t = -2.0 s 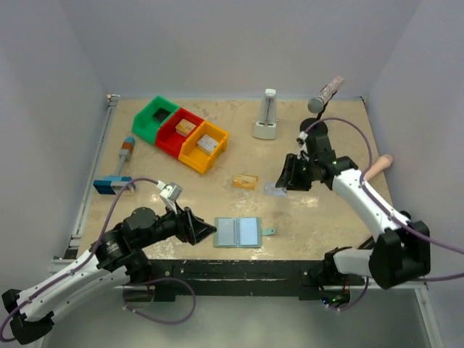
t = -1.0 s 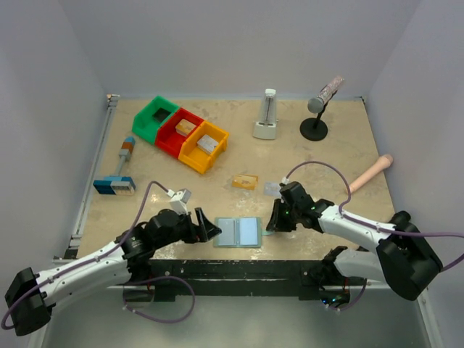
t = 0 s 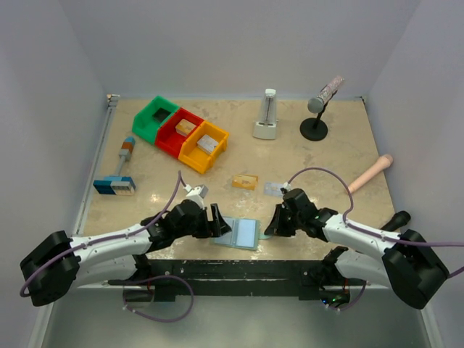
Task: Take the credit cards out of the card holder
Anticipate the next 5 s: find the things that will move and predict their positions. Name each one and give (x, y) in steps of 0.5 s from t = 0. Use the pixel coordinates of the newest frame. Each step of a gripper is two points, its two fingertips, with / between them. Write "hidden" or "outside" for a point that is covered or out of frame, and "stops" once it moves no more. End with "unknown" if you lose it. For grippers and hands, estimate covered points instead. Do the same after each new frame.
robot's left gripper: (214, 230)/(231, 229) (215, 231)/(231, 230) (217, 232)/(233, 232) (223, 235)/(238, 236) (236, 231)/(249, 234) (246, 234)/(258, 238) (245, 231)/(258, 235) (229, 237)/(244, 240) (230, 228)/(246, 233) stops

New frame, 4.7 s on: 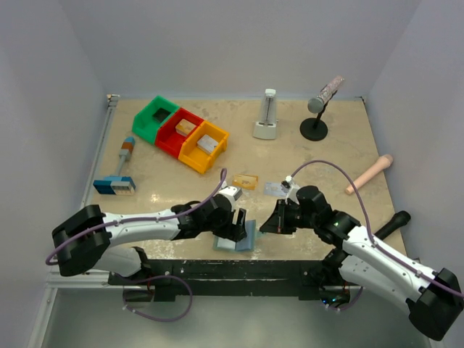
robot's left gripper: (230, 229)/(246, 235) (232, 227)/(249, 233) (235, 228)/(249, 233) (234, 228)/(250, 234) (235, 232)/(249, 237) (230, 228)/(246, 233) (219, 222)/(237, 227) (229, 224)/(243, 228) (234, 228)/(252, 235) stops

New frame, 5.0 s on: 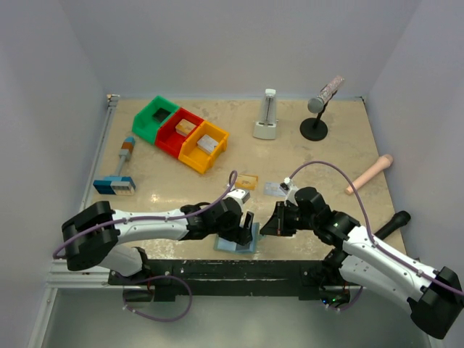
robot's left gripper: (234, 232)/(252, 239) (235, 234)/(250, 240) (227, 229)/(243, 235) (226, 229)/(243, 238) (219, 238)/(233, 251) (226, 240)/(238, 253) (227, 234)/(241, 247) (225, 232)/(240, 244) (225, 237)/(239, 251) (227, 233)/(242, 247) (222, 232)/(238, 244)

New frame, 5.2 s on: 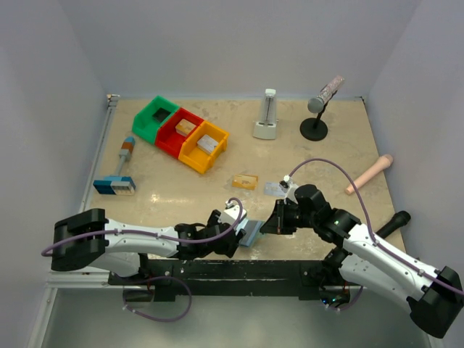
teal card holder: (241, 231) (245, 233) (251, 235) (251, 235) (249, 233) (249, 230) (249, 227) (251, 225) stops
black credit card: (248, 232) (251, 233) (256, 236) (257, 236) hidden hidden (249, 222) (245, 218) stops
robot's left gripper: (222, 230)/(238, 242) (223, 228)/(240, 240) (247, 229)/(261, 241) (248, 231)/(262, 243) (247, 230)/(261, 243) (243, 228)/(255, 237) (236, 222)/(249, 230) (224, 212)/(238, 218) (233, 213)/(241, 217) (236, 209)/(243, 211) (229, 205)/(245, 208)
robot's right gripper: (261, 230)/(261, 230) (269, 231)/(269, 231) (276, 236)/(276, 236) (273, 232)/(273, 232) (269, 230)/(269, 230) (269, 230)/(269, 230) (269, 232)/(269, 232) (269, 232)/(269, 232) (278, 232)/(288, 235) (265, 224)/(271, 225) (255, 226)/(260, 227)

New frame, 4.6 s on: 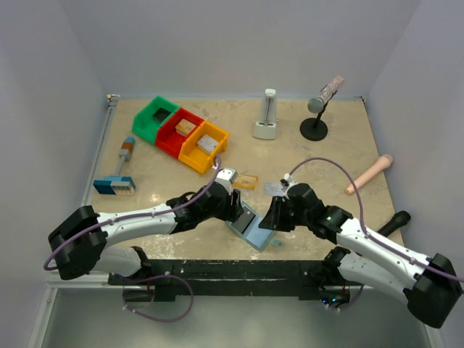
teal card holder: (253, 226) (253, 227) (253, 229) (243, 234) stops
black credit card: (244, 220) (244, 220) (244, 223) (233, 230) stops
robot's left gripper: (231, 206)/(244, 210) (231, 209)/(246, 212) (236, 218)/(238, 218) (224, 227)/(225, 227) (215, 230)/(222, 229) (211, 224)/(216, 224) (221, 226)/(221, 226) (226, 224)/(226, 224) (224, 229)/(224, 229) stops
robot's right gripper: (259, 225)/(264, 226) (255, 227)/(260, 228) (254, 233)/(259, 234) (251, 235)/(256, 236) (248, 231)/(253, 232) (233, 232)/(241, 231) (230, 236)/(238, 237) (231, 235)/(239, 236) (231, 234)/(239, 236) (232, 235)/(239, 236) (237, 236)/(238, 236)

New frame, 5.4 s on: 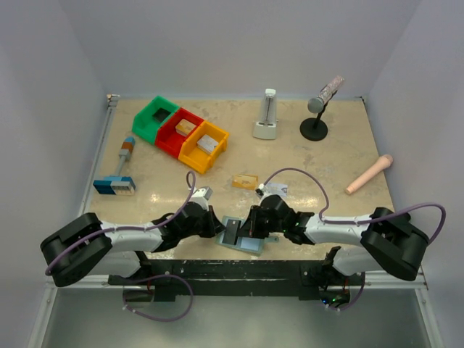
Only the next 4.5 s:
black credit card: (232, 232) (234, 232) (235, 233) (236, 233) (236, 233) (236, 233) (237, 233) (241, 232) (247, 232) (262, 227)
robot's right gripper: (238, 234)/(238, 234) (241, 234)/(241, 234) (237, 234)/(242, 235) (237, 234)/(242, 235) (239, 230)/(243, 232) (232, 232)/(236, 234) (232, 233)/(235, 234) (238, 234)/(239, 234) (245, 234)/(245, 234) (260, 231)/(260, 231)

